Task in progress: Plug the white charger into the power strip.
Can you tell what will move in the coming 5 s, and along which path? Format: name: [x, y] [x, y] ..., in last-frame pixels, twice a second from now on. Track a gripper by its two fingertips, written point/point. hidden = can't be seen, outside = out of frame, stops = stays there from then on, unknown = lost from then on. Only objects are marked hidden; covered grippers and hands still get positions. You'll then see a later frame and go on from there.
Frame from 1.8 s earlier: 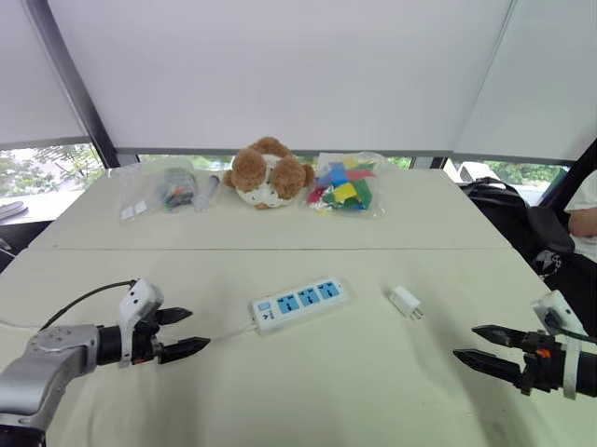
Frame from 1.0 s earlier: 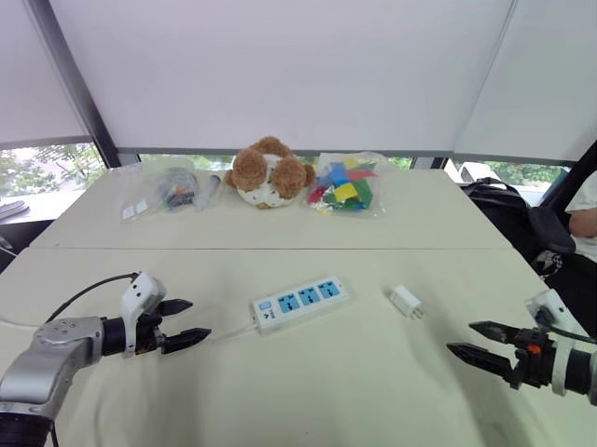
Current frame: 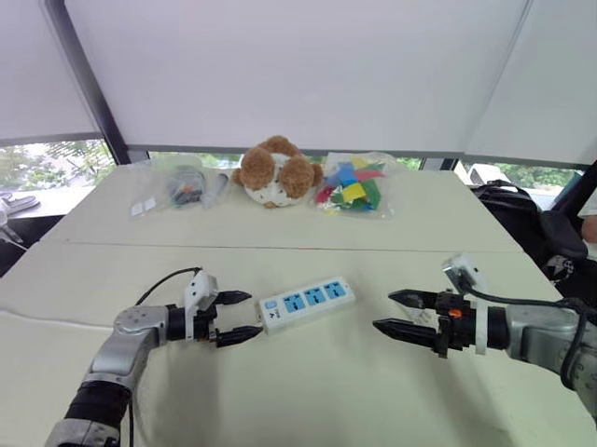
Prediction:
white power strip: [306, 303] [308, 303] [314, 311] [321, 318] [325, 323] [326, 323] [327, 322] [329, 322] stops
white charger: [412, 304] [413, 304] [413, 304] [418, 306] [423, 309] [424, 308] [425, 308] [426, 311] [429, 313] [430, 314] [382, 274]
left gripper: [252, 296]/[264, 328] [269, 296]/[281, 325] [278, 296]/[284, 329] [284, 301]/[287, 335] [288, 305]/[290, 341] [289, 305]/[291, 340] [290, 305]/[293, 339] [292, 305]/[295, 339] stops
right gripper: [387, 296]/[372, 323] [382, 302]/[369, 331] [440, 275]/[418, 299] [425, 272]/[411, 287] [415, 289]/[409, 299] [416, 290]/[409, 301] [416, 293]/[408, 305] [418, 299]/[410, 324] [422, 302]/[412, 334] [422, 305]/[415, 325] [374, 262]/[369, 275]

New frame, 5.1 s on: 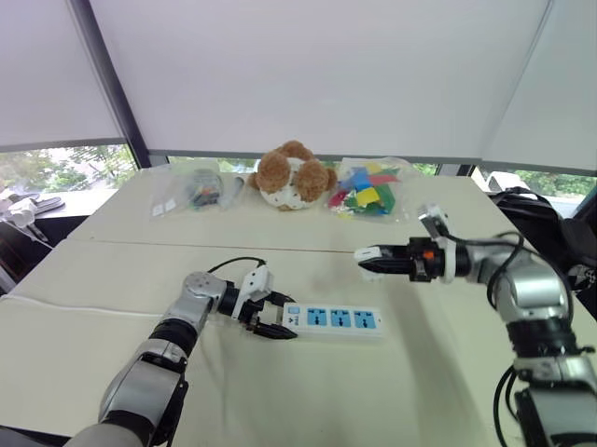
white power strip: [332, 322] [326, 321] [323, 323] [317, 325] [309, 327] [305, 330] [308, 330] [313, 329] [315, 326] [319, 327] [321, 327]
white charger: [369, 264] [351, 291] [353, 300] [348, 304] [339, 309] [334, 312] [338, 313] [349, 317] [351, 316] [354, 309] [354, 311]
left gripper: [297, 303]/[298, 335] [290, 302]/[290, 334] [287, 304]/[287, 337] [281, 305]/[281, 339] [273, 309]/[273, 343] [269, 312]/[271, 347] [273, 312]/[273, 347] [278, 310]/[278, 344] [281, 306]/[281, 341] [284, 306]/[284, 341] [286, 306]/[285, 341]
right gripper: [362, 250]/[357, 264] [345, 279]/[339, 291] [348, 287]/[342, 299] [343, 292]/[337, 306] [334, 297]/[329, 311] [330, 300]/[325, 315] [333, 300]/[328, 318] [342, 301]/[337, 332] [340, 288]/[333, 324] [337, 295]/[335, 309] [338, 298]/[337, 312]

